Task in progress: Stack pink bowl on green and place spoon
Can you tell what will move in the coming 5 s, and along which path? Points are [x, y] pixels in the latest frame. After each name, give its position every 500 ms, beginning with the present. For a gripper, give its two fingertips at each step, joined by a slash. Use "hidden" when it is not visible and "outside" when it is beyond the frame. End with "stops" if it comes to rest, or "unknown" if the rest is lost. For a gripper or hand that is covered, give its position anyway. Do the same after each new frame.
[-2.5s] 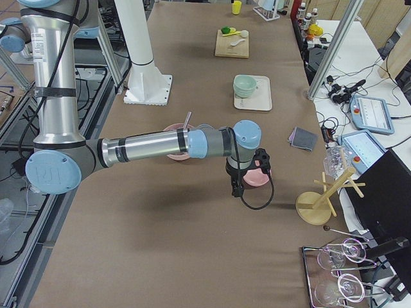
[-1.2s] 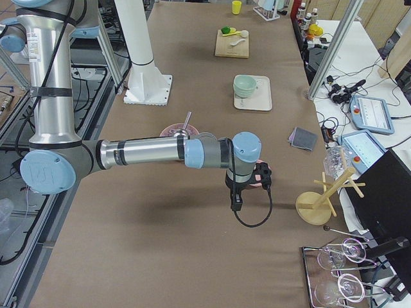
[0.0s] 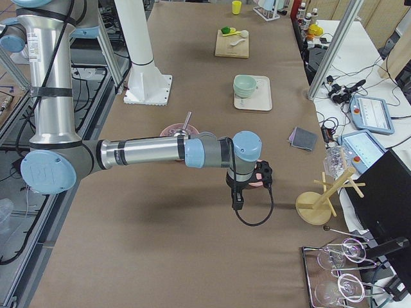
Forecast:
small pink bowl: [256, 176] [256, 176] [256, 176] [256, 173] [254, 168] [258, 139] [262, 106] [263, 82] [257, 73] [253, 75] [248, 78]
robot's left gripper: outside outside/[235, 1] outside/[234, 3] outside/[235, 3] [235, 3]/[236, 7] [236, 17]/[239, 21] [236, 31]/[240, 37] [236, 38]/[239, 43] [237, 41]/[239, 45] [238, 43]/[239, 45] [239, 44]/[239, 44]
robot's right gripper: [233, 183]/[236, 205] [244, 174]/[250, 194] [254, 168]/[258, 186] [251, 173]/[255, 189] [253, 179]/[253, 181] [264, 142]/[264, 143] [261, 106]/[261, 107] [260, 87]/[260, 88] [255, 79]/[255, 80] [251, 80]/[250, 81] [246, 83]/[245, 84]

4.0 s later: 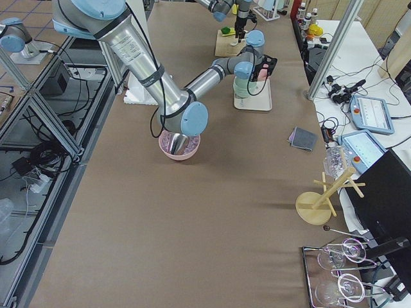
small pink bowl: [257, 73] [253, 75] [248, 78] hidden hidden hidden hidden [245, 81] stops
white spoon: [237, 42] [237, 42] [237, 42] [240, 46] [243, 52] [246, 58] [246, 66] [246, 75] [247, 78] stops
robot's left gripper: [237, 41]/[239, 45] [238, 43]/[239, 45] [239, 44]/[239, 44] [239, 45]/[240, 45] [246, 48]/[246, 49] [250, 59]/[251, 59] [254, 68]/[254, 68] [249, 73]/[254, 75] [241, 62]/[247, 66] [237, 40]/[241, 44] [235, 18]/[233, 24]
robot's right gripper: [255, 79]/[255, 80] [251, 80]/[250, 81] [246, 83]/[245, 84] [245, 81]/[242, 85] [249, 77]/[243, 89] [257, 97]/[250, 112] [252, 132]/[249, 149] [250, 140]/[247, 158] [251, 148]/[249, 165] [254, 181]/[257, 202] [251, 209]/[258, 232]

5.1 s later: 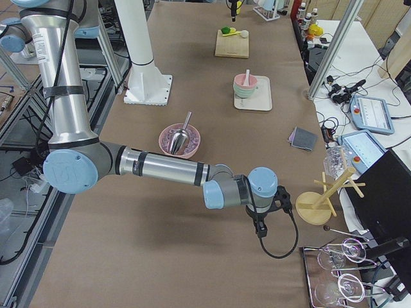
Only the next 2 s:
robot's left gripper: [234, 15]/[232, 20] [232, 5]/[231, 10] [233, 1]/[232, 5] stops

